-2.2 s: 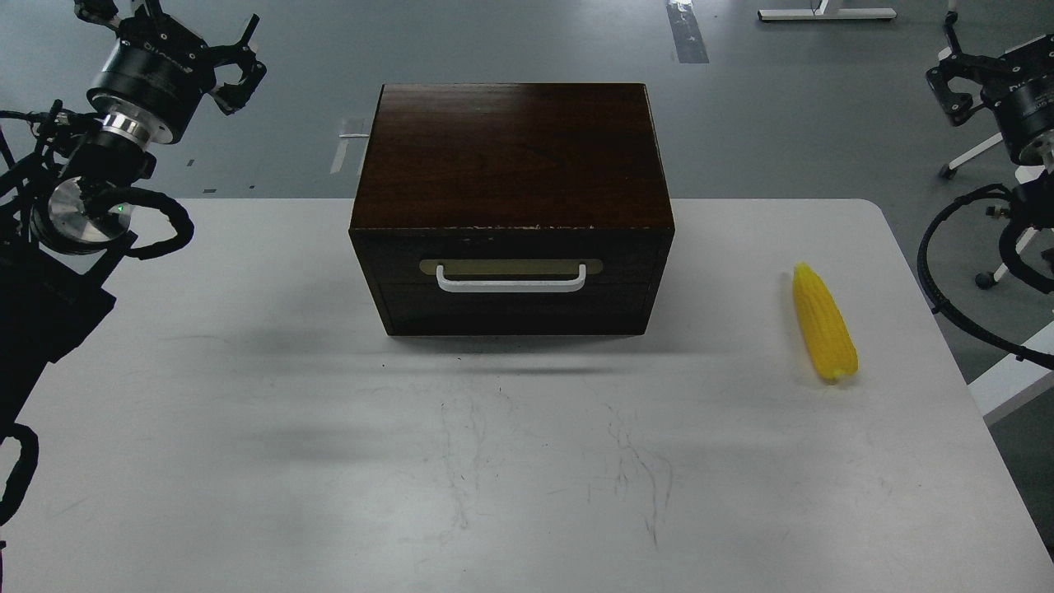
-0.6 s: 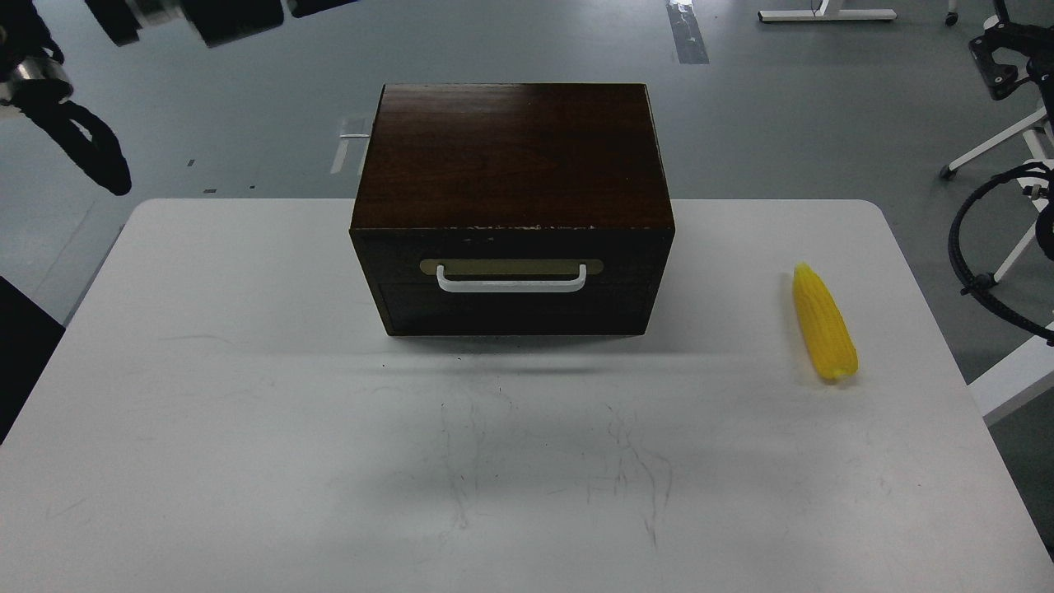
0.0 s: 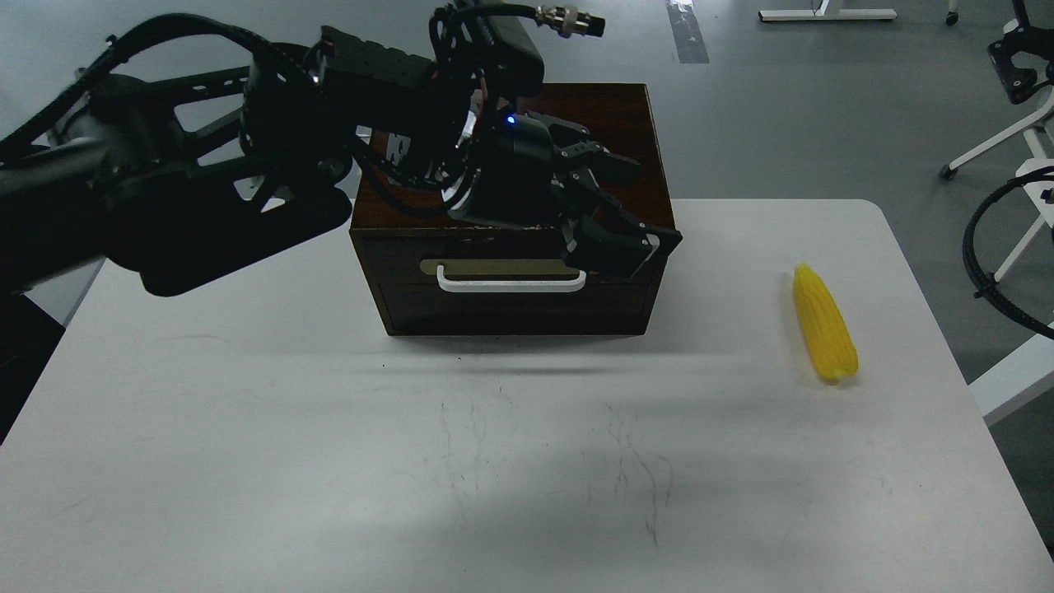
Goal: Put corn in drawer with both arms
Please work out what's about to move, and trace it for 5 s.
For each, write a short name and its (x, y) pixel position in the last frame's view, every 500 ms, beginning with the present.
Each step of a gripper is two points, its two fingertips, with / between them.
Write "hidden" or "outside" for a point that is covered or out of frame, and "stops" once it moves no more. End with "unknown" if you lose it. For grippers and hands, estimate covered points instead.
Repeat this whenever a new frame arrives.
robot's left gripper: (677, 237)/(639, 173) (579, 340)/(573, 267) (558, 319)/(550, 250) (542, 345)/(535, 277) (536, 349)/(528, 283) (527, 335)/(517, 269) (523, 344)/(513, 280) (518, 353)/(509, 288) (524, 364)/(518, 298) (519, 375)/(514, 307) (518, 389)/(514, 321)
robot's right gripper: outside outside/(1031, 10) outside/(1040, 20) outside/(1039, 20) outside/(1039, 19) outside/(1043, 19) outside/(1046, 23) outside/(1047, 23) outside/(1051, 23) stops

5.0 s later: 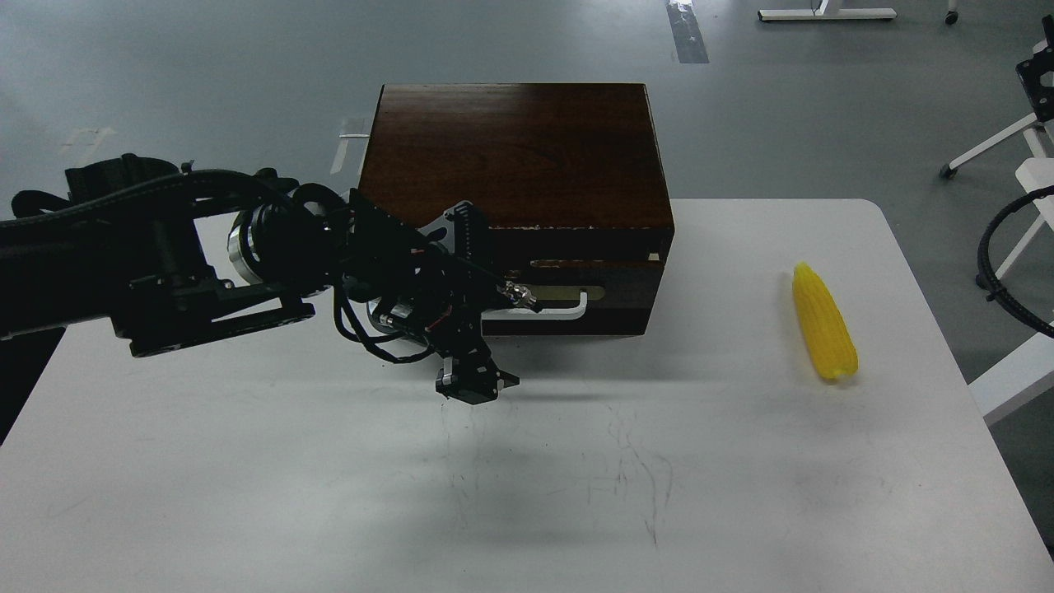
dark wooden drawer with white handle: (512, 280) (512, 288) (512, 293) (513, 301) stops
robot's left gripper: (518, 390)/(514, 321) (519, 411)/(518, 340) (521, 426)/(522, 353) (520, 449)/(524, 373) (521, 460)/(527, 380) (522, 457)/(526, 377) (525, 448)/(528, 374) (533, 435)/(535, 386) (528, 443)/(531, 376) (532, 437)/(533, 355) (549, 414)/(546, 331)

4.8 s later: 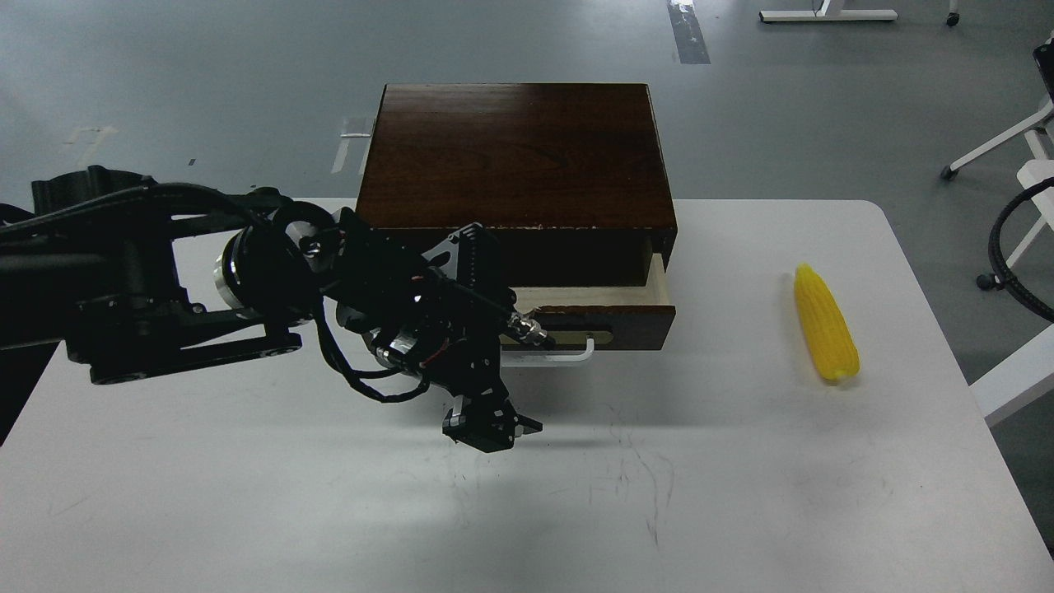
yellow corn cob: (825, 323) (825, 323) (825, 323) (825, 323) (825, 323) (825, 323) (825, 323) (822, 317) (818, 308) (720, 213) (511, 142)
robot's left gripper: (538, 429)/(538, 347) (600, 255)/(565, 193) outside outside outside outside outside outside outside outside outside
robot's right gripper: outside outside outside outside/(981, 45) (817, 198)/(870, 218) (807, 265)/(860, 276) (791, 284)/(834, 288) (794, 298)/(821, 301) (801, 288)/(801, 288) (771, 55)/(771, 55) (455, 72)/(455, 72)

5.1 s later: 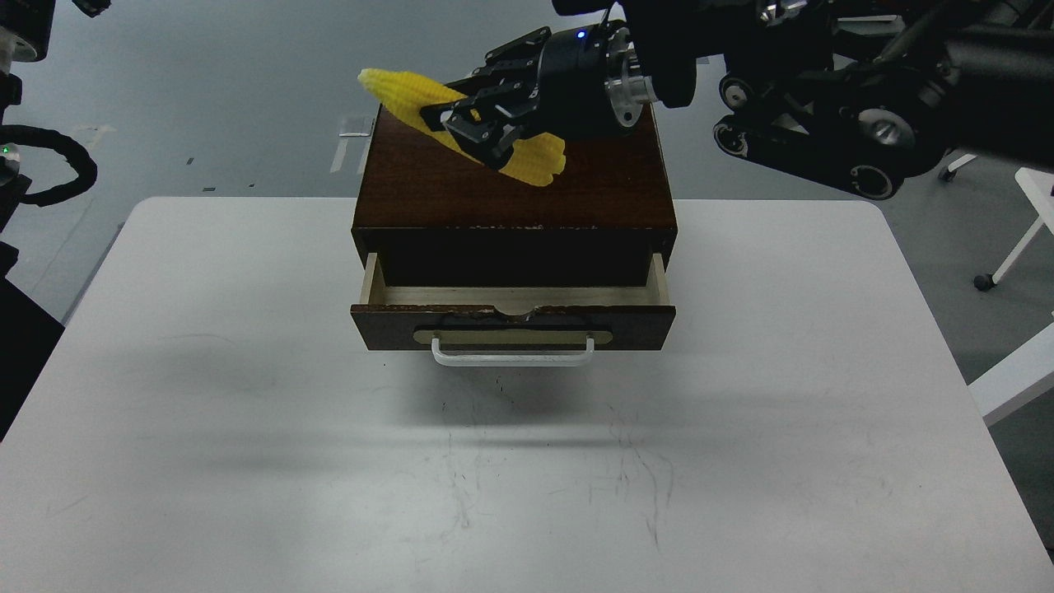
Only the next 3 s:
yellow corn cob: (466, 127) (496, 268) (496, 273) (489, 282) (481, 248) stops
robot's right gripper: (431, 126)/(431, 126) (472, 283)/(472, 283) (469, 288)/(473, 260) (472, 304)/(483, 241) (389, 123)/(436, 60) outside outside

